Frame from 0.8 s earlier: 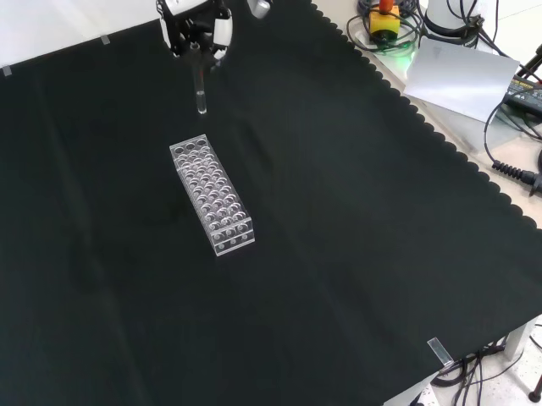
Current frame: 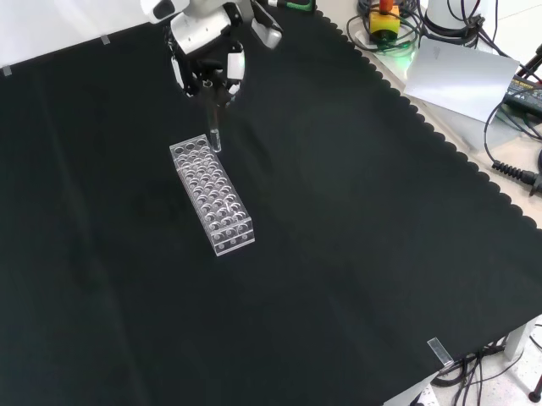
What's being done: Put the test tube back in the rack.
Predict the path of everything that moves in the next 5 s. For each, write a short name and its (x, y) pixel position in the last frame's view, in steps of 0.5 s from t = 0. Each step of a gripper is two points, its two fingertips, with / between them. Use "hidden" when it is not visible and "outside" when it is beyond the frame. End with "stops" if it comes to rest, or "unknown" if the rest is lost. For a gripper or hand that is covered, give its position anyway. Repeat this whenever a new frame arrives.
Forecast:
clear glass test tube: (213, 118) (213, 132) (214, 147) (217, 152) (218, 156) (220, 160) (219, 168) (223, 176) (228, 178) stops
robot gripper: (202, 98)/(222, 101) (202, 117)/(222, 118) (201, 135)/(222, 135) (203, 141)/(223, 141) (203, 145)/(225, 145) (207, 150)/(227, 148) (207, 158)/(228, 156) (212, 167)/(232, 164) (219, 172)/(238, 170) (209, 166)/(235, 163) (194, 157)/(230, 152)

